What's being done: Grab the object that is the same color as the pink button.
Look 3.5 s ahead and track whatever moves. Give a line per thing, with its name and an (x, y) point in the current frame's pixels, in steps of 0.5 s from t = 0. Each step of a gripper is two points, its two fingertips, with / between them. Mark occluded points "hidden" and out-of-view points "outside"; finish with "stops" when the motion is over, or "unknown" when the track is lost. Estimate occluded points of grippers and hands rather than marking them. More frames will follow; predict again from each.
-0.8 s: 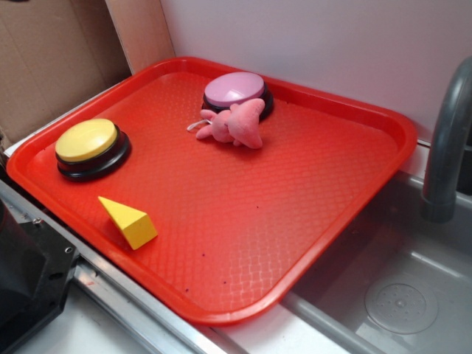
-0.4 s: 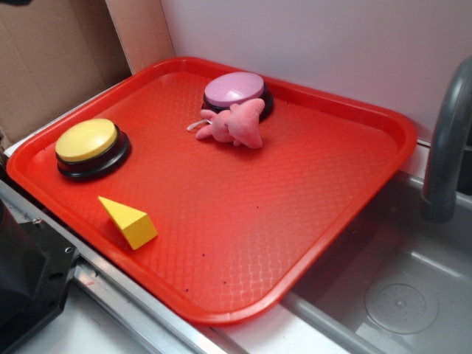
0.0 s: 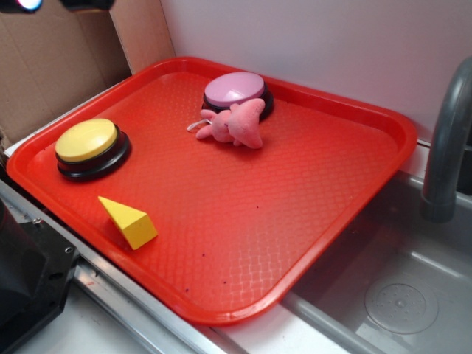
pink plush bunny: (234, 125) (234, 125) (234, 125) (235, 124) (237, 123) (237, 119) (215, 80) (157, 32)
robot's right gripper: (28, 15)/(85, 12) (150, 60)/(216, 38) (204, 106)/(254, 80) (218, 127)/(264, 102) (221, 137)/(262, 116) (223, 133)/(253, 121) (189, 89)/(225, 86) (131, 35)/(163, 35)

